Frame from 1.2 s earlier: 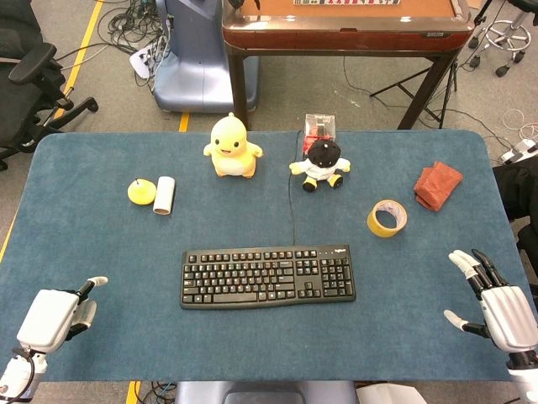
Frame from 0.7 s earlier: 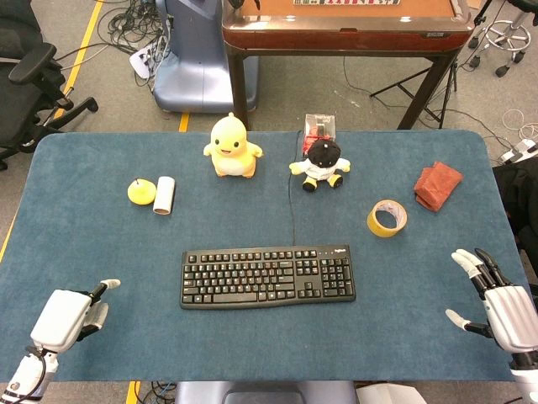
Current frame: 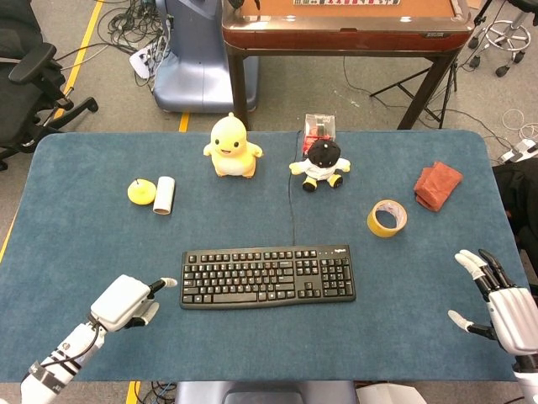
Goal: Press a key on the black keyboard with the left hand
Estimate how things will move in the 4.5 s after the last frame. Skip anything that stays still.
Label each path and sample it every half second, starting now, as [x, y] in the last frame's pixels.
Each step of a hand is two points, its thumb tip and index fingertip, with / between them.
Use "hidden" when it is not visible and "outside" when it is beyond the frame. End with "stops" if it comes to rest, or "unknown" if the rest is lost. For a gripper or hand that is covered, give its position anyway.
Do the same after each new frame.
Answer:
left robot hand: [157, 304]/[177, 284] [168, 304]/[190, 282] [178, 306]/[201, 285] [180, 310]/[203, 290] [182, 312]/[205, 292] [179, 308]/[202, 289] [180, 309]/[201, 289] [182, 310]/[203, 290] [176, 308]/[198, 286] [151, 304]/[167, 286]

